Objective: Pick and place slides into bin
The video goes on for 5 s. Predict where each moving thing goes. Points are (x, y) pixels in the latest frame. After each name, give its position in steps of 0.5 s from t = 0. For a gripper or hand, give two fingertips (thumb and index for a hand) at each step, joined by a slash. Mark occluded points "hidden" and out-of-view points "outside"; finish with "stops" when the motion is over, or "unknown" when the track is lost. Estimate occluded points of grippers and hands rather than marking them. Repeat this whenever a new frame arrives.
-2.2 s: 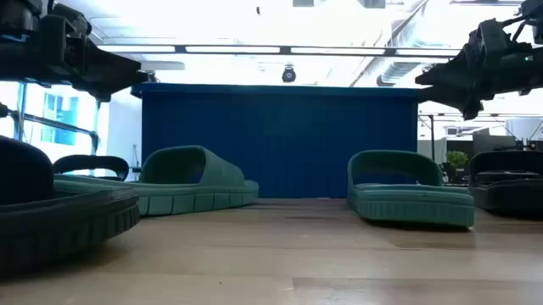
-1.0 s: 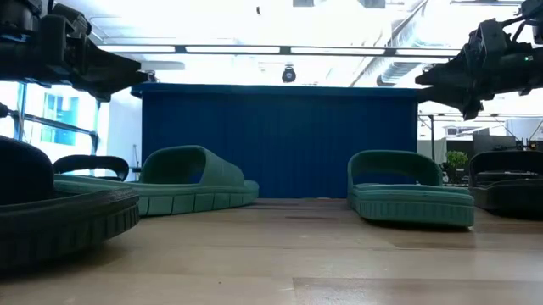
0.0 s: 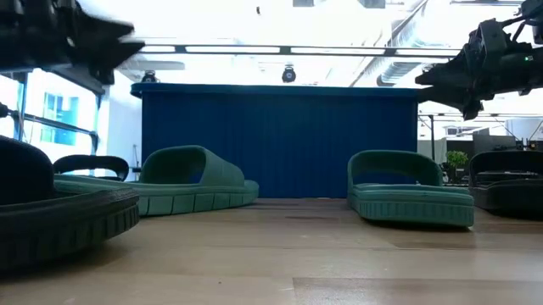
robot's left gripper: (147, 33)/(138, 18) outside outside outside outside outside outside stops
robot's right gripper: (413, 82)/(413, 94) (413, 82)/(413, 94) (413, 80)/(413, 94) (428, 15)/(419, 37) outside outside outside (506, 127)/(499, 125) (523, 147)/(516, 138) (529, 167)/(527, 154) (517, 176)/(516, 168)

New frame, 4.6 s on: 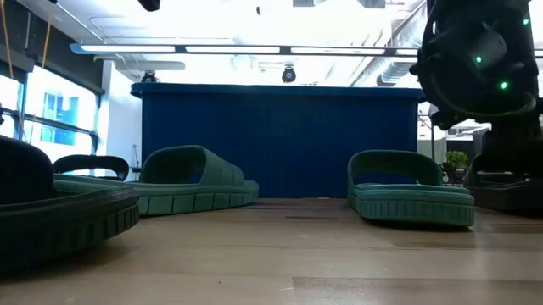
black slide sandal: (511, 184) (512, 182) (468, 105) (363, 10) (336, 2) hidden hidden hidden hidden hidden hidden
robot's right gripper: (520, 176)/(519, 163) (520, 174)/(520, 170) (491, 117)/(491, 116) outside outside (352, 64)/(352, 64) (345, 122)/(345, 122) (348, 151)/(348, 151) (348, 160)/(349, 157) (349, 152)/(352, 147) (331, 101)/(333, 102)

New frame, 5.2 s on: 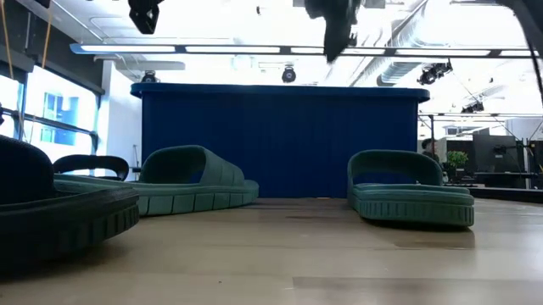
black slide sandal: (78, 180) (78, 180) (78, 180) (78, 180) (78, 180) (78, 180) (78, 180) (78, 180) (75, 180) (66, 167) (56, 151)
robot's left gripper: outside outside outside (102, 47)/(86, 38) (81, 93)/(72, 97) (48, 120)/(39, 129) (77, 126)/(73, 136) (68, 143)/(64, 154) (59, 147)/(59, 160) (62, 155)/(62, 158) (64, 125)/(64, 125)
robot's right gripper: (325, 56)/(328, 64) outside outside outside outside outside outside outside outside outside outside

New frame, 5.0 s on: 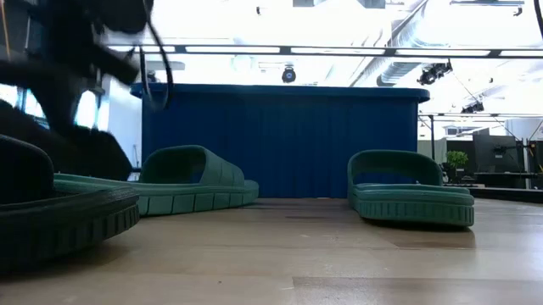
black slide sandal: (56, 151) (166, 8) (232, 2) (271, 64) hidden hidden hidden hidden hidden hidden hidden
robot's left gripper: (64, 125)/(64, 125) outside outside (275, 70)/(275, 70) (283, 127)/(283, 127) (288, 148)/(291, 149) (301, 145)/(310, 146) (300, 148)/(310, 149) (313, 148)/(322, 144) (325, 102)/(331, 95) (323, 11)/(323, 0)

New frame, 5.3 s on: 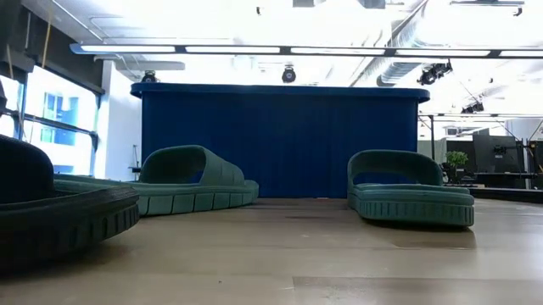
green slide sandal: (408, 190) (408, 190) (408, 190) (408, 190) (408, 190) (405, 188) (416, 168) (292, 3) (293, 8) (281, 83) hidden
robot's right gripper: outside outside (321, 73)/(330, 73) (398, 142)/(403, 131) (391, 164)/(397, 158) (393, 181)/(399, 170) (397, 167)/(398, 166) outside (303, 0)/(303, 0) (287, 79)/(287, 79) (281, 120)/(281, 120)

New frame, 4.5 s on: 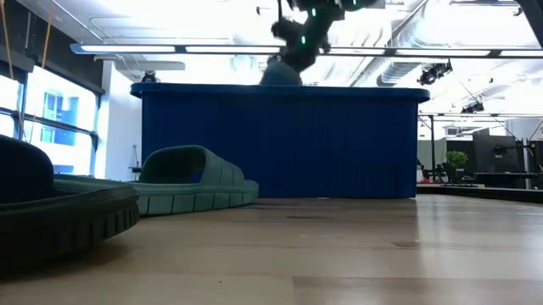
green slide sandal: (161, 184) (161, 184) (161, 184) (161, 184) (161, 184) (161, 184) (161, 184) (161, 184) (161, 184) (161, 184) (145, 142)
hand on the right: outside outside (449, 19)/(504, 25) (445, 31)/(504, 35) outside outside outside outside outside outside outside
robot's left gripper: outside outside outside outside outside outside outside (177, 12)/(161, 4) (187, 118)/(171, 123) (197, 144)/(185, 157) (199, 152)/(198, 153)
robot's right gripper: (287, 79)/(287, 79) (281, 120)/(281, 120) (269, 141)/(269, 141) (267, 156)/(272, 151) (265, 159)/(272, 154) (259, 144)/(265, 138) (259, 75)/(266, 75) (330, 68)/(337, 71) (333, 45)/(339, 50) (342, 42)/(348, 45) (353, 40)/(359, 43)

